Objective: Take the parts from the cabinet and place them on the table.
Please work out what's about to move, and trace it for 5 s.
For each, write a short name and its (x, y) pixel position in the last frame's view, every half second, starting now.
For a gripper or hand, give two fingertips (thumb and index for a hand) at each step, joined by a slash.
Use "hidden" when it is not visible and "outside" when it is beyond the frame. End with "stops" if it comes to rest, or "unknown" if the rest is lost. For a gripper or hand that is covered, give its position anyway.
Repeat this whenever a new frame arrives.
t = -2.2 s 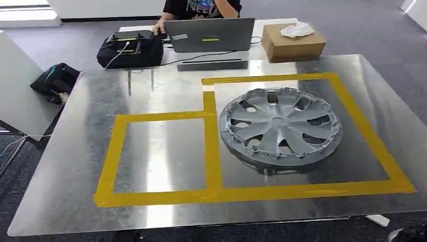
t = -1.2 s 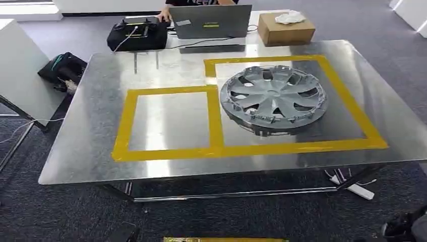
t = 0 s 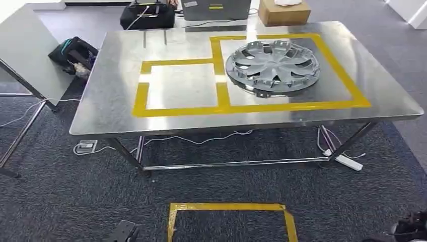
left gripper: (124, 221)/(137, 225) (119, 225)/(132, 229) (121, 226)/(134, 229) (123, 226)/(136, 229) (124, 227)/(137, 230) (124, 228)/(137, 231) (122, 228)/(135, 231) (117, 229)/(129, 232) (119, 219)/(132, 223) (120, 226)/(132, 229) (124, 233)/(135, 235)
right gripper: outside outside outside outside outside outside (327, 237)/(339, 239) (318, 238)/(329, 240) (320, 233)/(333, 235) (318, 236)/(330, 238) outside
left hand of standing person: outside outside outside outside outside outside outside (409, 55)/(420, 61) (398, 48)/(408, 52) (365, 31)/(375, 34) (319, 22)/(328, 25)
hand of seated person: (177, 5)/(172, 5) outside outside outside outside outside (73, 8)/(68, 8) outside outside outside outside

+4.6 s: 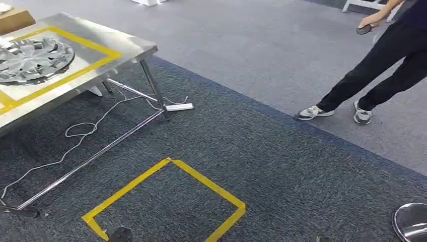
left gripper: (120, 227)/(131, 231) (125, 234)/(135, 237) (127, 233)/(138, 237) (137, 225)/(148, 229) stops
left hand of standing person: (359, 27)/(368, 31) (310, 21)/(318, 24) (268, 15)/(276, 19) (225, 13)/(233, 16) (182, 15)/(190, 18) (140, 17)/(148, 19) (105, 19)/(113, 21) outside outside outside outside
right hand of standing person: outside (419, 41)/(425, 45) (371, 28)/(377, 31) (318, 22)/(323, 24) (274, 18)/(279, 20) (231, 14)/(235, 17) (186, 12)/(191, 15) (140, 18)/(145, 20) (93, 23)/(99, 25) (47, 30)/(54, 31) (3, 37)/(11, 39)

